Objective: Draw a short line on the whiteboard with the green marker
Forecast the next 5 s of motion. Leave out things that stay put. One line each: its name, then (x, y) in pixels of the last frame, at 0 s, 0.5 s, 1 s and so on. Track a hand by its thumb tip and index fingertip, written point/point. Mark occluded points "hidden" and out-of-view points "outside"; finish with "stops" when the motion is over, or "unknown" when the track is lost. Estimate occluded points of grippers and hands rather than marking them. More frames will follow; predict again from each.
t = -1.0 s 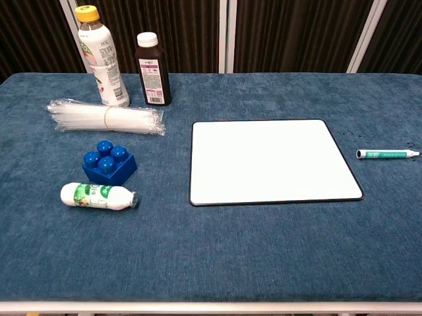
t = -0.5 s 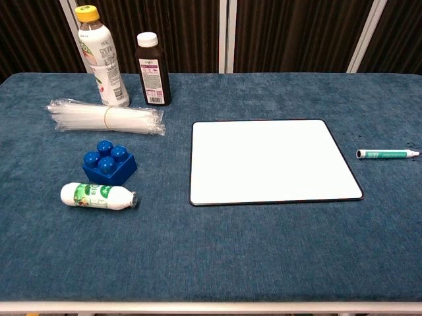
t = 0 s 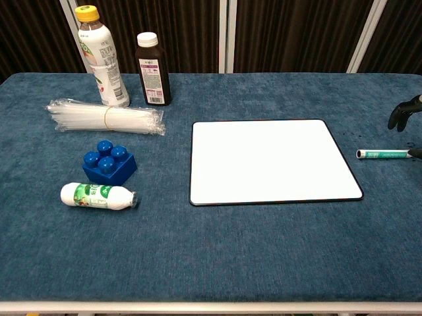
green marker: (388, 154) (388, 154) (381, 150) (364, 140) (257, 122) (227, 123) (224, 130) (259, 126) (326, 119) (377, 137) (377, 148)
five-fingered robot hand: (408, 152)/(400, 130) (386, 159)/(381, 146) (371, 155)/(365, 144) (354, 144)/(349, 134) (249, 119)/(248, 105) (220, 117)/(221, 104) (216, 124)/(219, 111) (251, 122)/(252, 110) (318, 121)/(315, 111) (379, 137)/(362, 118) (394, 136)/(363, 99)

